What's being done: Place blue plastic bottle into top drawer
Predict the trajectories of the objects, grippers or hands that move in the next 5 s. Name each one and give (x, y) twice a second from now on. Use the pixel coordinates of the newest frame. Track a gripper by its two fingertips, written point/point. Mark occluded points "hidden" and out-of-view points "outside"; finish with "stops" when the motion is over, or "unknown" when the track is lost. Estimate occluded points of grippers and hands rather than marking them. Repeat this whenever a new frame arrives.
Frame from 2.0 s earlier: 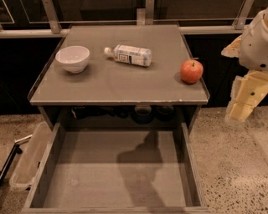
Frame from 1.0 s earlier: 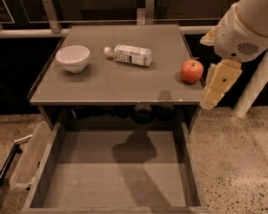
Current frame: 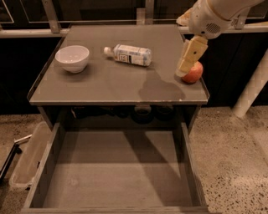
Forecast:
robot gripper: (179, 75)/(177, 21) (174, 71)/(172, 20) (168, 67)/(168, 19) (163, 65)/(165, 20) (160, 65)/(165, 23) (157, 65)/(162, 25) (154, 65)/(157, 26) (150, 66)/(153, 28) (146, 68)/(148, 33) (142, 69)/(146, 37) (139, 70)/(142, 39)

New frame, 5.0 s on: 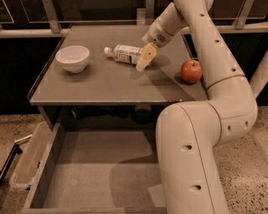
blue-labelled plastic bottle: (129, 56) (128, 56) (127, 57) (126, 57) (126, 57) (128, 56) (136, 55) (158, 42) (169, 50) (174, 67) (180, 85)
robot gripper: (139, 70)/(142, 39) (139, 67)/(141, 43) (139, 65)/(139, 47) (138, 63)/(138, 50) (137, 62)/(137, 49) (140, 61)/(140, 48) (148, 59)/(148, 46) (171, 51)/(171, 33) (183, 61)/(183, 40) (188, 81)/(189, 58) (193, 101)/(196, 75)

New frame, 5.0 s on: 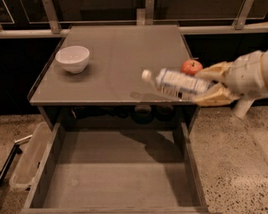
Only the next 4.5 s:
blue-labelled plastic bottle: (180, 85) (171, 111) (161, 124) (150, 137) (143, 146) (141, 152) (139, 157) (139, 158) (137, 162) (138, 163)
robot gripper: (193, 101)/(196, 75) (186, 125)/(187, 101) (175, 137)/(176, 113) (162, 151)/(164, 128) (153, 161)/(156, 138) (151, 166)/(154, 144) (149, 171)/(152, 150) (149, 172)/(152, 150) (149, 175)/(151, 153) (151, 184)/(155, 145)

